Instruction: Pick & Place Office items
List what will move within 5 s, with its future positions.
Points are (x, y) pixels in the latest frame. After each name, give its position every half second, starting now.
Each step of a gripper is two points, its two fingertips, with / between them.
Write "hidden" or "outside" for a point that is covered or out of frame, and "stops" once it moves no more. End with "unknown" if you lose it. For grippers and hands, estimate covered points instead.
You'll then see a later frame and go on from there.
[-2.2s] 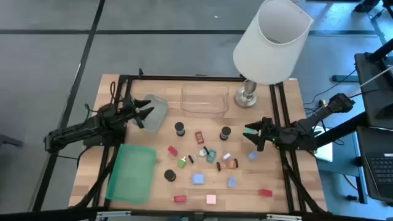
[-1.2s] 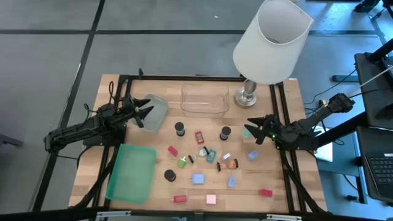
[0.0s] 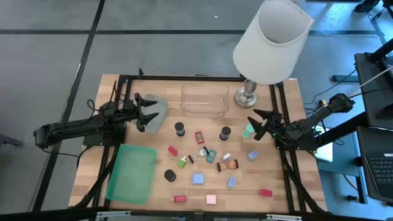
blue hourglass with black caps: (180, 129) (180, 129) (180, 129) (180, 129) (180, 129) (180, 129) (180, 129) (180, 128) (183, 126) (185, 123) (195, 110)
robot's left gripper: (158, 103)/(160, 113) (164, 102)/(166, 113) (171, 109)/(171, 120) (182, 113)/(182, 124) (182, 119)/(183, 130) (181, 120)/(182, 132) (180, 120)/(181, 132) (182, 121)/(183, 132) (181, 120)/(183, 130) (183, 119)/(185, 126) (199, 108)/(201, 116)

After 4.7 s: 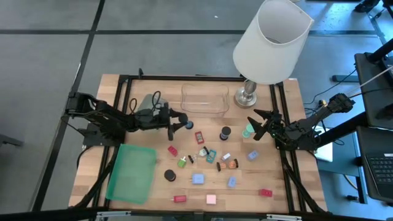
blue hourglass with black caps: (186, 122) (201, 103) (198, 97) (196, 94) stops
robot's left gripper: (187, 115)/(188, 123) (201, 95)/(204, 103) (196, 88)/(201, 93) (195, 88)/(200, 94) (194, 88)/(199, 94) (194, 88)/(199, 95) (196, 84)/(201, 91) (203, 108)/(205, 117) (199, 128)/(200, 137) (179, 142)/(176, 152) (177, 147)/(172, 156)

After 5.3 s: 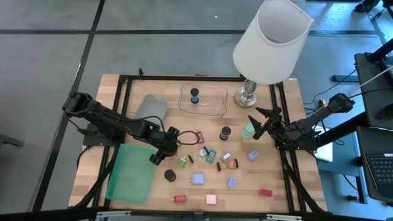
small red sharpener: (173, 150) (173, 150) hidden (187, 135) (173, 110) hidden hidden hidden (153, 106) stops
robot's left gripper: (177, 147)/(171, 156) (177, 145)/(171, 155) (176, 146)/(173, 151) (182, 137)/(181, 141) (172, 107)/(173, 112) (152, 102)/(155, 106) (152, 106)/(155, 109) (151, 106)/(154, 109) (151, 105)/(155, 108) (155, 97)/(159, 101) (174, 112)/(176, 116)

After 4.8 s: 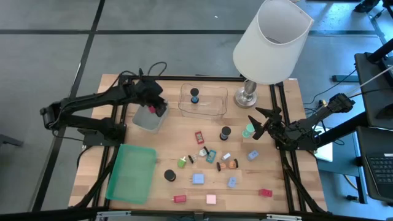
small green sharpener: (182, 163) (182, 163) (182, 163) (182, 163) (182, 163) (182, 163) (182, 163) (182, 163) (176, 134) hidden hidden
robot's left gripper: (166, 102)/(168, 106) (182, 130)/(181, 136) (186, 148)/(183, 158) (186, 149)/(181, 161) (183, 152)/(178, 164) (184, 158)/(178, 168) (186, 158)/(180, 169) (186, 157)/(181, 167) (178, 127)/(178, 138) (155, 108)/(159, 118) (146, 109)/(151, 118)

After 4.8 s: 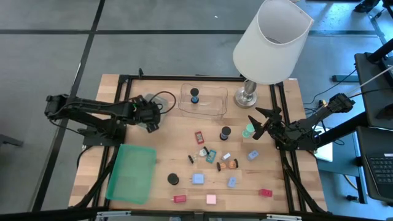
robot's left gripper: (150, 107)/(155, 116) (143, 111)/(149, 119) (143, 110)/(150, 118) (144, 107)/(152, 116) (161, 111)/(166, 121) (182, 151)/(178, 165) (182, 160)/(179, 174) (174, 170)/(169, 185) (177, 169)/(172, 183) (179, 170)/(174, 184) (179, 173)/(175, 182)

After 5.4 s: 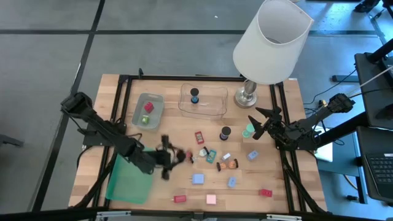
red hourglass with black caps: (184, 155) (189, 112) (190, 103) (189, 103) (188, 104) stops
robot's left gripper: (185, 148)/(185, 159) (188, 100)/(193, 107) (188, 97)/(193, 103) (187, 96)/(192, 102) (186, 98)/(191, 104) (187, 98)/(191, 105) (188, 94)/(193, 103) (190, 96)/(194, 106) (195, 119)/(196, 129) (193, 123)/(195, 134) (192, 124)/(194, 135)
robot's right gripper: (248, 116)/(256, 108) (248, 116)/(256, 108) (248, 116)/(256, 108) (248, 116)/(256, 108) (248, 116)/(256, 108) (248, 116)/(256, 108) (248, 116)/(256, 108) (248, 116)/(256, 108) (249, 114)/(257, 106) (245, 123)/(249, 115) (244, 125)/(246, 119)

